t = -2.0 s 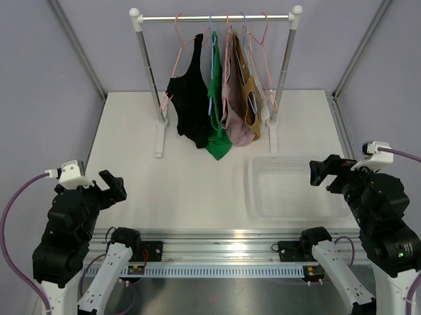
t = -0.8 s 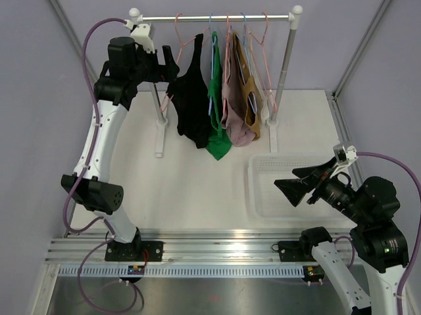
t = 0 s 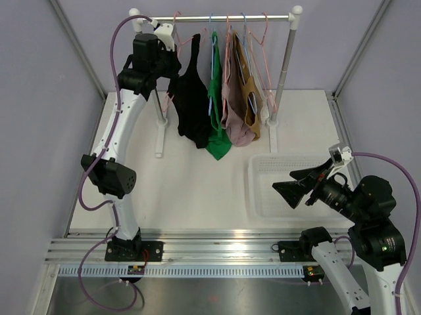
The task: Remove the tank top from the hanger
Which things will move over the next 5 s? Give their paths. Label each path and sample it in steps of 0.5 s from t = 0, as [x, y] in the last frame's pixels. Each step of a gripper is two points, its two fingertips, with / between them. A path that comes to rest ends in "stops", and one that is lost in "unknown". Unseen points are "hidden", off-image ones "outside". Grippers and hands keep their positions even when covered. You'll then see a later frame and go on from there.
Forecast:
black tank top: [192, 101] [182, 104] [172, 134] [169, 176] [171, 175] [172, 174] [180, 172] [183, 174] [187, 184] [194, 186] [195, 186]
pink wire hanger: [182, 64] [161, 62] [146, 115] [154, 172] [159, 179] [161, 179] [167, 179] [166, 148] [141, 94] [149, 126] [163, 90]
robot's left gripper: [179, 65]/[179, 65] [160, 64]/[160, 64] [140, 120]/[140, 120] [150, 181]/[150, 181] [160, 186]/[160, 186] [159, 184]/[159, 184] [164, 185]/[164, 185] [170, 158]/[170, 158] [142, 111]/[142, 111] [148, 137]/[148, 137] [162, 96]/[163, 96]
robot's right gripper: [274, 183]/[290, 172] [274, 183]/[289, 171] [262, 165]/[272, 156] [221, 172]/[230, 162] [181, 166]/[194, 159] [195, 150]/[195, 150] [230, 134]/[230, 134] [224, 157]/[224, 157] [220, 184]/[220, 184] [210, 193]/[227, 180] [220, 184]/[238, 172]

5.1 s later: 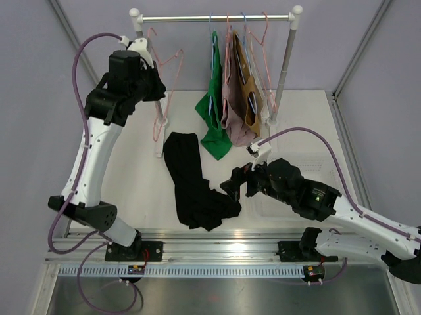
black tank top: [195, 186] [195, 186] [195, 186] [195, 186] [195, 186] [196, 185] [208, 180] [243, 171] [294, 180] [285, 196] [285, 196]
pink wire hanger: [165, 84] [171, 64] [172, 61] stops
robot's left gripper: [163, 88]/[163, 88] [171, 67]/[171, 67] [170, 66]/[171, 66] [152, 76]/[178, 75] [112, 140]/[138, 135] [111, 171]/[136, 164] [107, 170]/[133, 163] [106, 170]/[132, 163] [105, 170]/[131, 162] [117, 165]/[142, 160] [162, 101]/[188, 102]
robot's right gripper: [221, 184]/[240, 172] [225, 189]/[243, 177] [221, 195]/[239, 183] [211, 193]/[229, 181] [187, 185]/[205, 174] [191, 189]/[197, 184] [203, 171]/[203, 171] [255, 141]/[255, 141] [292, 160]/[292, 160] [276, 176]/[303, 179] [278, 166]/[305, 168]

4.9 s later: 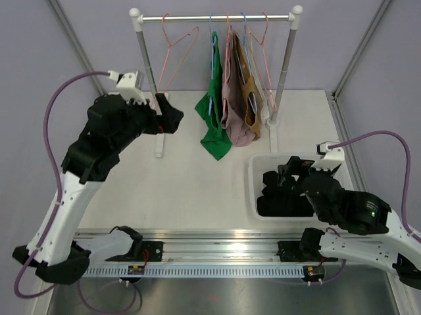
green tank top: [214, 108] [214, 108] [214, 108] [213, 106] [213, 106] [213, 106] [213, 106] [213, 106] [201, 115] [187, 167] [186, 192]
blue wire hanger: [212, 64] [212, 64] [212, 64] [209, 62] [209, 62] [208, 62] [208, 62] [207, 60] [186, 71] [167, 139] [165, 184]
robot's left gripper: [156, 111]/[181, 112] [193, 66]/[218, 66] [202, 62]/[217, 62] [209, 67]/[209, 67] [207, 60]/[209, 60] [207, 59]/[208, 59] [208, 59]/[208, 59] [206, 58]/[206, 58] [184, 62]/[184, 62] [157, 142]/[157, 142] [160, 183]/[160, 183]
robot's right gripper: [279, 166]/[306, 168] [268, 176]/[292, 174] [261, 183]/[283, 179] [258, 185]/[281, 180] [252, 186]/[274, 180] [252, 186]/[274, 181] [254, 186]/[275, 180] [253, 187]/[274, 180] [247, 189]/[268, 181] [218, 177]/[235, 166] [176, 160]/[195, 154]

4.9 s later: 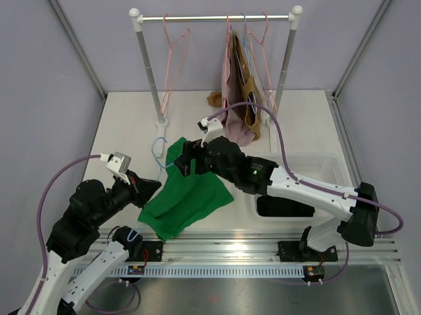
green tank top: [186, 192] [187, 192] [187, 192] [188, 191] [192, 187] [195, 186] [197, 191] [211, 200] [214, 202] stops
blue wire hanger: [164, 184] [166, 184] [167, 182] [169, 182] [173, 182] [178, 171] [164, 138] [154, 122] [173, 108] [180, 74] [182, 60]
robot's left gripper: [160, 182]/[160, 182] [163, 182]/[163, 182] [163, 180]/[163, 180] [166, 179]/[166, 179] [167, 182]/[167, 182] [170, 185]/[170, 185] [162, 156]/[162, 156] [156, 136]/[156, 136] [173, 111]/[174, 111] [186, 63]/[186, 63] [180, 53]/[180, 53]
robot's right gripper: [176, 161]/[195, 155] [178, 157]/[192, 153] [184, 159]/[201, 154] [185, 161]/[195, 158] [205, 150]/[205, 150] [223, 157]/[223, 157] [219, 190]/[219, 190] [228, 200]/[240, 188] [229, 184]/[245, 175] [233, 185]/[248, 176] [232, 189]/[246, 180]

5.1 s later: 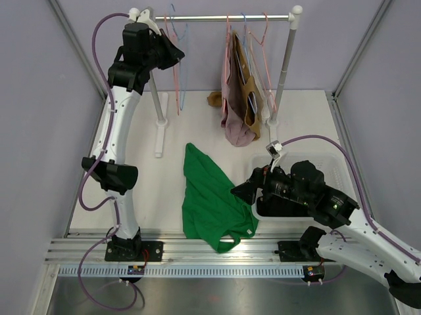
green tank top: [214, 202] [214, 202] [214, 202] [214, 202] [214, 202] [216, 197] [256, 176] [289, 174] [290, 193] stops
robot's left gripper: [181, 53]/[181, 53] [177, 60]/[188, 55] [151, 59]/[173, 53] [121, 145]/[145, 142] [123, 167]/[148, 162] [119, 167]/[144, 162] [118, 167]/[143, 162] [117, 166]/[142, 161] [119, 165]/[144, 161] [128, 161]/[152, 159] [152, 96]/[178, 98]
robot's right gripper: [232, 190]/[246, 181] [230, 190]/[244, 180] [221, 183]/[237, 174] [197, 188]/[217, 178] [207, 204]/[215, 198] [213, 178]/[213, 178] [258, 120]/[258, 120] [299, 155]/[299, 155] [274, 187]/[275, 187] [262, 164]/[286, 170] [279, 159]/[302, 159]

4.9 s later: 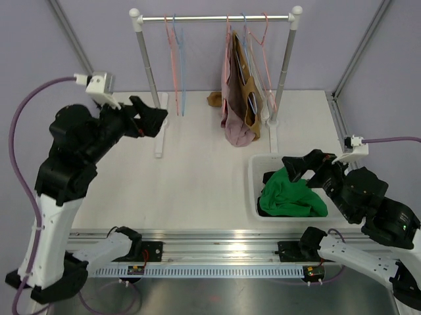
mauve tank top: [236, 102] [236, 102] [235, 102] [231, 101] [226, 101] [213, 115] [200, 158] [195, 180] [195, 188] stops
pink wire hanger: [226, 64] [226, 64] [226, 63] [223, 61] [213, 58] [193, 77] [176, 141] [171, 174] [168, 181] [168, 184] [161, 178]
robot's left gripper: [142, 107]/[167, 109] [200, 69]/[226, 71] [219, 66]/[228, 67] [222, 66]/[222, 66] [214, 61]/[214, 61] [195, 78]/[195, 78] [175, 149]/[175, 149] [167, 182]/[167, 182] [166, 190]/[166, 190] [164, 192]/[164, 192] [158, 196]/[158, 196]
robot's right gripper: [283, 157]/[307, 158] [279, 175]/[299, 172] [272, 187]/[290, 182] [270, 190]/[287, 185] [271, 190]/[288, 185] [280, 188]/[297, 181] [262, 176]/[278, 168] [213, 165]/[232, 158] [199, 150]/[204, 148] [216, 143]/[216, 143] [227, 136]/[227, 136]

